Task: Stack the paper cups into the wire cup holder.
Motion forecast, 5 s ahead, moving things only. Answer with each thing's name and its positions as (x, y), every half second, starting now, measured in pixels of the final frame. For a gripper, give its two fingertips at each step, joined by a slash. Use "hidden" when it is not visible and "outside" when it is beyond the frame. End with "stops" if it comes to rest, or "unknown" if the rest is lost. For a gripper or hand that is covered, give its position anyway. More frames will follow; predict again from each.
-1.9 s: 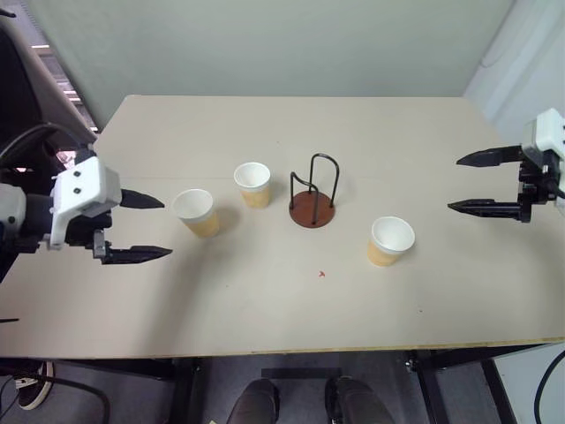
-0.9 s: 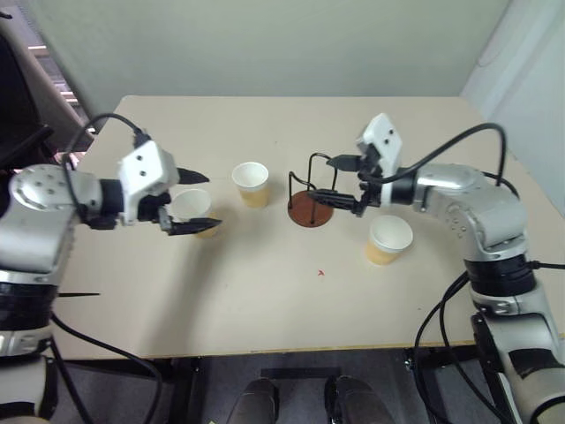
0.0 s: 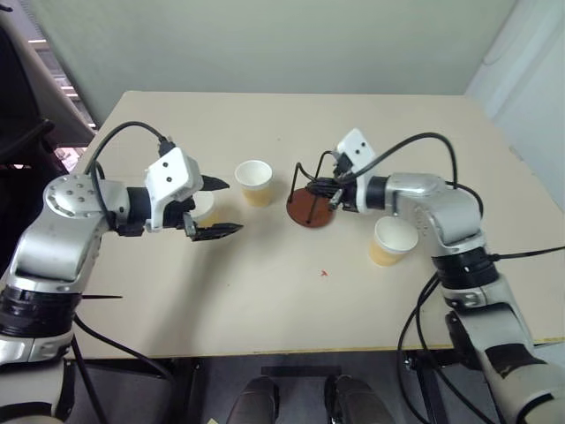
wire cup holder with wooden base: (313, 192) (322, 255) (323, 254) (326, 256) stops
white and yellow paper cup: (389, 240) (389, 240) (389, 237) (389, 237) (389, 237) (390, 236) (391, 236) (365, 213) (335, 245) (329, 254) (330, 255)
white and yellow paper cup: (197, 213) (197, 213) (200, 210) (202, 210) (203, 209) (203, 209) (203, 209) (203, 209) (203, 209) (203, 209) (224, 190)
left gripper: (230, 185)/(244, 226) (247, 238)/(238, 284) (246, 242)/(236, 289) (269, 193)/(267, 241) (294, 173)/(297, 220) (291, 176)/(294, 222) (288, 179)/(291, 225) (270, 196)/(270, 240) (260, 198)/(260, 242) (201, 184)/(201, 227) (216, 178)/(215, 213)
right gripper: (309, 182)/(305, 186) (334, 259)/(330, 269) (333, 262)/(336, 270) (379, 219)/(380, 251) (399, 210)/(400, 250) (396, 225)/(393, 250) (392, 239)/(387, 250) (376, 217)/(365, 233) (349, 210)/(358, 249) (406, 132)/(416, 191) (416, 122)/(422, 185)

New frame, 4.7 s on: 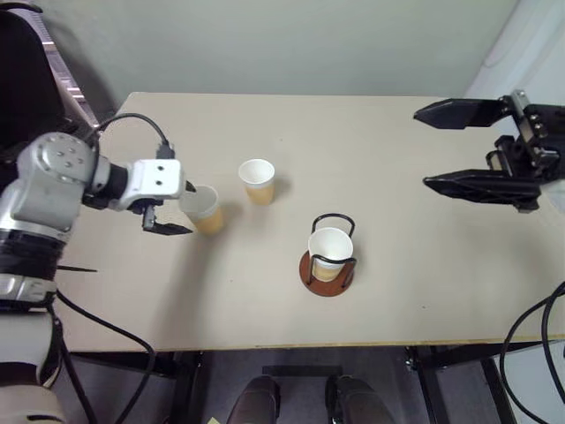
wire cup holder with wooden base: (328, 256) (329, 257) (331, 258) (331, 259) (334, 260) (339, 261) stops
white and yellow paper cup: (329, 254) (331, 255) (332, 255) (333, 255) (336, 257) (341, 259) stops
white and yellow paper cup: (203, 209) (239, 177) (274, 145) (329, 183) (331, 215) (340, 233) (343, 253) (345, 254) stops
white and yellow paper cup: (258, 183) (259, 182) (260, 182) (260, 182) (260, 182) hidden (267, 182) (270, 183) (284, 172) (306, 155) (368, 188)
left gripper: (196, 191)/(193, 231) (229, 170)/(230, 200) (262, 149)/(267, 169) (312, 192)/(314, 206) (319, 223)/(316, 233) (338, 222)/(320, 242) (312, 185)/(286, 223) (270, 165)/(259, 200) (281, 164)/(274, 189) (294, 157)/(294, 170) (338, 188)/(339, 203)
right gripper: (412, 116)/(422, 180) (418, 126)/(422, 187) (424, 136)/(422, 195) (435, 142)/(426, 200) (444, 146)/(430, 206) (444, 149)/(429, 208) (440, 149)/(425, 208) (430, 157)/(412, 209) (431, 163)/(412, 212) (438, 163)/(419, 214) (446, 175)/(430, 232)

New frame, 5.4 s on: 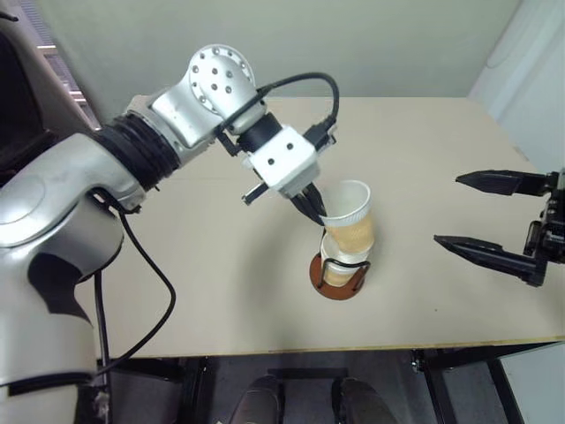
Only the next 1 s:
white and yellow paper cup: (348, 216) (345, 236) (339, 247)
left gripper: (327, 216)/(324, 225) (328, 226)/(313, 236) (311, 198)/(283, 238)
right gripper: (455, 179)/(433, 237) (456, 178)/(433, 234) (431, 199)/(417, 253)

